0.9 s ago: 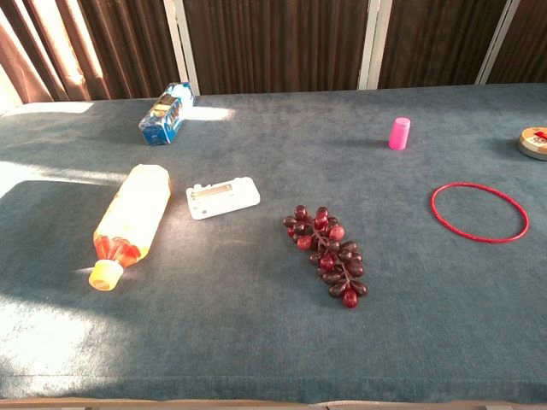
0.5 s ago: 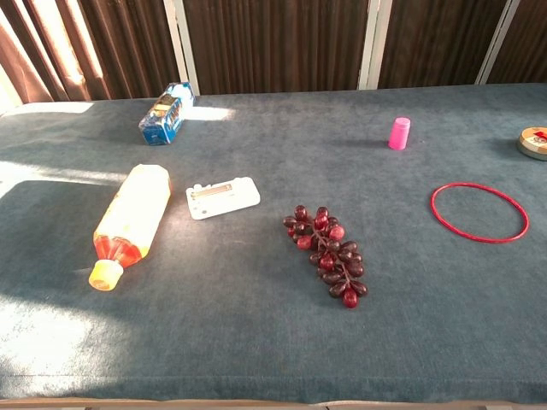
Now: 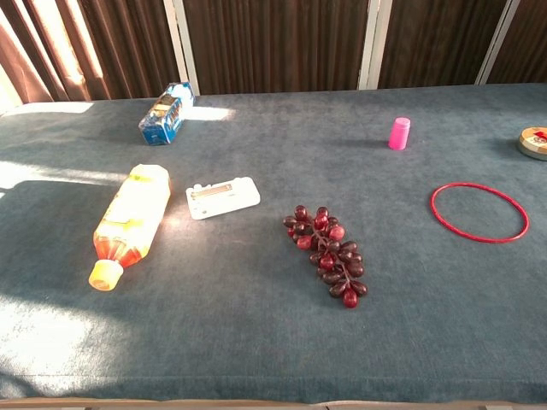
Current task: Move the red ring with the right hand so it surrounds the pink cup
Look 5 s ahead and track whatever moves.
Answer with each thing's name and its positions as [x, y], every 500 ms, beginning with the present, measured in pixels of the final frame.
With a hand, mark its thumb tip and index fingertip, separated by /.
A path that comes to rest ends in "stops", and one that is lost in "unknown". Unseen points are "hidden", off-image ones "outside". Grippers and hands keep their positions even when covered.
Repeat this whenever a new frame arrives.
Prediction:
red ring: [480, 212] [480, 212] [480, 212] [480, 212] [480, 212] [480, 212] [480, 212] [486, 210] [496, 206] [495, 179] [488, 105]
right robot hand: outside outside [535, 211]/[527, 198] [519, 231]/[511, 220] [511, 243]/[506, 231] [509, 242]/[506, 232] [511, 241]/[511, 232] [514, 241]/[514, 233] [517, 237]/[517, 230] [518, 203]/[518, 197] [505, 132]/[507, 126]

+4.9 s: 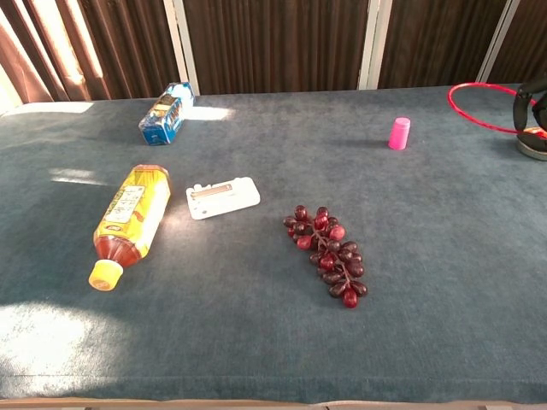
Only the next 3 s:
red ring: [500, 108] [440, 94] [415, 120] [402, 140] [402, 147] stops
right robot hand: [518, 136]/[520, 130] [454, 116]/[455, 110] [425, 139]/[426, 134] [411, 158]/[412, 153] [414, 150]/[405, 121] outside outside

